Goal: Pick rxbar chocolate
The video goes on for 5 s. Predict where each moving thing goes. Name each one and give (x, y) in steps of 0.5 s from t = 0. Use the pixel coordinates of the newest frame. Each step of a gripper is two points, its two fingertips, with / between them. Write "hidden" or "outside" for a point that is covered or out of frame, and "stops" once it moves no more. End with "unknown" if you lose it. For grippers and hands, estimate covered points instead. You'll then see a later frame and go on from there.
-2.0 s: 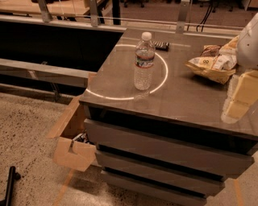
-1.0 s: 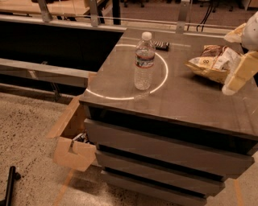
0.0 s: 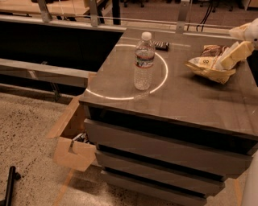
robot gripper with yellow fingers: (217, 67)/(230, 32) (213, 53)/(231, 22) (203, 43)/(224, 17) (199, 43)/(222, 20) (198, 47)/(224, 26) (193, 49)/(220, 29) (189, 51)/(216, 33) (183, 48)/(212, 32) (177, 43)/(207, 31) (172, 45)/(200, 33) (167, 47)/(194, 35)

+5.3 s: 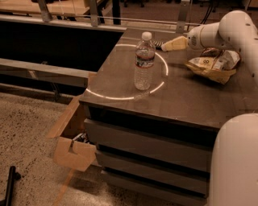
black rxbar chocolate bar: (158, 45) (158, 45) (158, 45) (158, 45) (158, 45) (158, 45) (158, 45) (158, 45) (159, 45) (161, 45) (166, 45)
robot gripper with yellow fingers: (163, 48)/(189, 36) (159, 50)/(185, 38) (156, 51)/(182, 39) (155, 49)/(181, 38) (154, 48)/(179, 39) (153, 49)/(177, 40) (154, 49)/(175, 41) (156, 49)/(171, 42) (160, 48)/(167, 44) (165, 47)/(167, 44) (173, 44)/(175, 41)

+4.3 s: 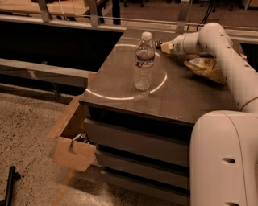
black rxbar chocolate bar: (159, 45) (164, 45) (170, 45) (176, 46) (181, 47) (184, 45) (186, 43) (186, 43) (186, 45) (188, 47) (188, 48)
robot gripper with yellow fingers: (162, 47)/(164, 45) (170, 45)/(172, 42) (179, 42)/(180, 40) (186, 40)/(187, 38) (189, 39)/(191, 36) (193, 33)/(194, 30) (195, 30)/(196, 27) (195, 29)/(197, 26) (195, 31)/(197, 28) (197, 33)/(199, 30) (196, 35)/(198, 32)

